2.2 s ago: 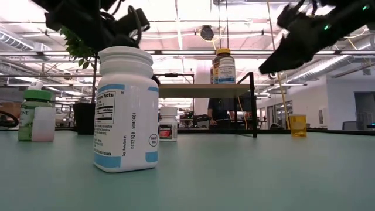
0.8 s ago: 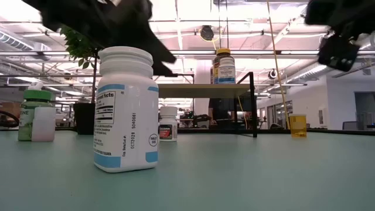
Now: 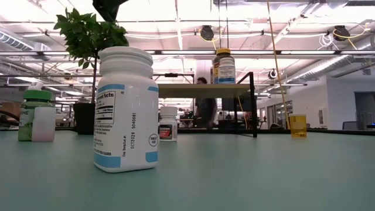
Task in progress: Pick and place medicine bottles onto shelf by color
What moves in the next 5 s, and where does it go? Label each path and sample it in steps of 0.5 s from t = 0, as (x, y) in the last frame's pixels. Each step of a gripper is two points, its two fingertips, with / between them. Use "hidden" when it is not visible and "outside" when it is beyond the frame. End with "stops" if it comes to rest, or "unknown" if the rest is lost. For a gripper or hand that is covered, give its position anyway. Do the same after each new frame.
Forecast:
white melatonin bottle with blue label: hidden hidden hidden hidden hidden (229, 83) (223, 81) (216, 79) (213, 78) (217, 76) (235, 38)
robot's left gripper: outside (169, 5)/outside (169, 13)/outside (169, 20)/outside (195, 36)/(201, 3) (219, 70)/(230, 44) (215, 80)/(225, 54) (217, 93)/(228, 67) (219, 93)/(230, 67) (223, 85)/(228, 73) (245, 42)/(250, 28)
robot's right gripper: outside outside outside outside outside/(341, 121) (255, 107)/(241, 94) (236, 95)/(225, 82) (230, 92)/(220, 79) (232, 90)/(222, 76) (238, 84)/(230, 74) (275, 49)/(268, 68)

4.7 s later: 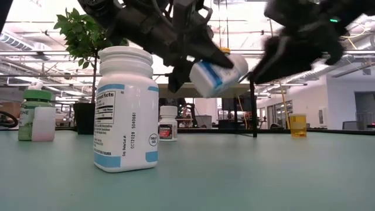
white melatonin bottle with blue label: (219, 75) (243, 20) (249, 26) (255, 32) (259, 85) (257, 91) (256, 91) (252, 81) (234, 60) (216, 47) (197, 54)
robot's left gripper: (227, 80)/(233, 66) (250, 21)/(255, 5) (261, 17)/(267, 1) (258, 37)/(266, 18) (249, 72)/(262, 57) (256, 69)/(272, 58) (255, 74)/(266, 67) (251, 66)/(260, 60) (233, 46)/(241, 38) (217, 29)/(223, 22) (198, 42)/(203, 39)
robot's right gripper: (254, 83)/(248, 80) (281, 47)/(270, 67) (256, 21)/(246, 41) (255, 49)/(250, 58) (262, 111)/(257, 112) (260, 113)/(255, 114) (258, 111)/(254, 112) (255, 102)/(248, 101) (272, 85)/(267, 89) (277, 83)/(271, 90) (279, 83)/(272, 91)

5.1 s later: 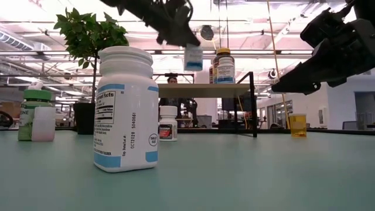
white melatonin bottle with blue label: (193, 57) (193, 66) (196, 70) (199, 75) (199, 76) stops
robot's left gripper: (195, 48)/(200, 45) (192, 58)/(197, 56) (195, 61)/(199, 59) (202, 72)/(207, 70) (199, 75)/(203, 73) (197, 75)/(204, 73) (193, 60)/(201, 60) (188, 73)/(196, 76) (185, 75)/(195, 77) (197, 73)/(207, 72) (202, 64)/(216, 65)
robot's right gripper: (279, 82)/(272, 90) (273, 78)/(268, 87) (266, 83)/(263, 89) (267, 86)/(264, 92) (271, 91)/(267, 98) (271, 91)/(268, 98) (271, 91)/(268, 98) (273, 90)/(269, 98) (273, 90)/(269, 97) (276, 93)/(271, 100) (276, 92)/(271, 99)

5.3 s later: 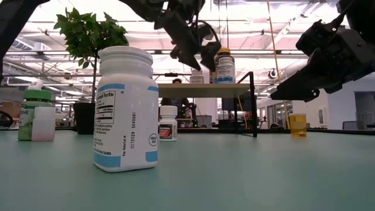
small white bottle with red label: (168, 124) (168, 124) (168, 124) (168, 124) (168, 124) (168, 124) (168, 124) (168, 124) (168, 124) (173, 112) (191, 66)
robot's left gripper: (201, 69)/(216, 71) (206, 69)/(220, 71) (186, 61)/(197, 63) (169, 59)/(178, 57) (169, 98)/(179, 97) (167, 107)/(174, 107) (172, 106)/(176, 105) (176, 107)/(180, 107) (172, 114)/(176, 115) (175, 111)/(179, 110) (196, 51)/(202, 48)
robot's right gripper: (276, 90)/(270, 98) (275, 90)/(270, 98) (277, 89)/(271, 97) (278, 82)/(271, 92) (279, 78)/(271, 89) stops

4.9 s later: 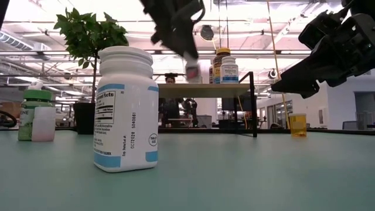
small white bottle with red label: (191, 66) (191, 67) (191, 69) (192, 73) (192, 75) stops
robot's left gripper: (192, 61)/(198, 59) (190, 55)/(197, 53) (190, 67)/(196, 65) (190, 71)/(196, 69) (190, 72)/(196, 70) (192, 70)/(198, 69) (191, 74)/(197, 72) (191, 73)/(198, 72) (190, 72)/(199, 70) (181, 61)/(190, 58) (186, 74)/(196, 74)

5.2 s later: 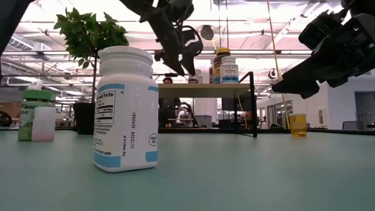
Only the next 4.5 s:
robot's left gripper: (185, 76)/(195, 76) (189, 81)/(199, 81) (191, 85)/(201, 86) (195, 86)/(205, 86) (191, 84)/(200, 84) (186, 73)/(196, 73) (182, 71)/(190, 71) (178, 80)/(186, 80) (185, 85)/(189, 85) (186, 88)/(189, 88)

